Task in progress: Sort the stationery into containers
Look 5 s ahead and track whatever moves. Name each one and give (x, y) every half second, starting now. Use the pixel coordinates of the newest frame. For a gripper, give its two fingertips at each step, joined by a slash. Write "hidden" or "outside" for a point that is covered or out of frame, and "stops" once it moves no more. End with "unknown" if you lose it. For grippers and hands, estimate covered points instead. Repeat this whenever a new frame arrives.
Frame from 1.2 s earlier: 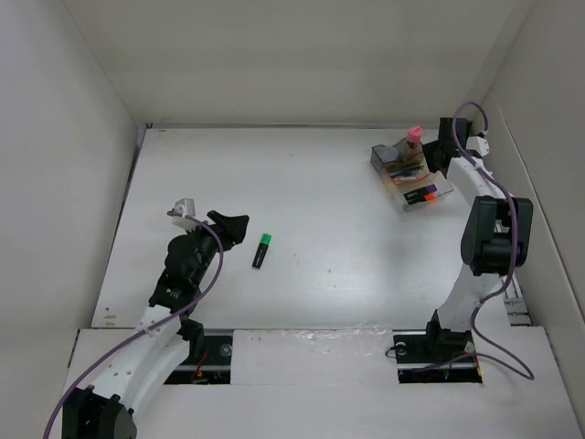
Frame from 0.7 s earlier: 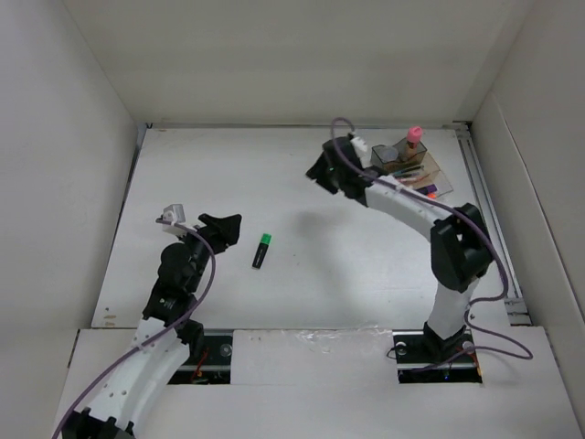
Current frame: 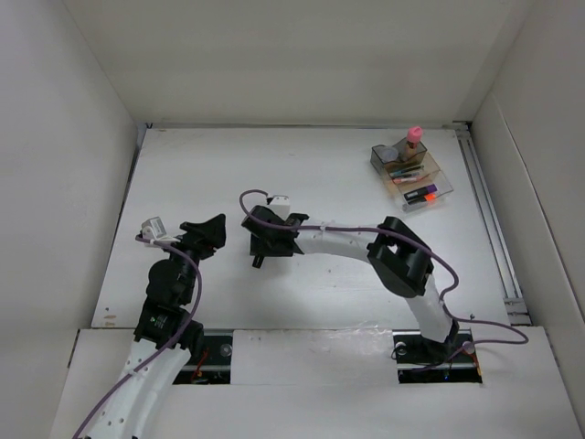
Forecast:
black highlighter with green cap: (261, 251) (267, 250) (280, 247) (362, 189) (409, 166) (417, 177) (418, 186) (417, 195) stops
robot's left gripper: (202, 224)/(221, 214) (202, 224)/(221, 215) (202, 225)/(221, 215) (208, 224)/(227, 214) (212, 222)/(231, 213) (214, 224)/(233, 215) (214, 223)/(233, 214) (214, 223)/(233, 214) (216, 222)/(240, 214) stops
robot's right gripper: (257, 250)/(278, 250) (259, 243)/(273, 244) (280, 241)/(288, 242) (356, 164)/(361, 170) (420, 163)/(423, 171) (423, 173)/(425, 180) (425, 181)/(426, 189) (430, 170)/(432, 186) (373, 159)/(383, 182) (303, 218)/(303, 218) (287, 237)/(287, 237)

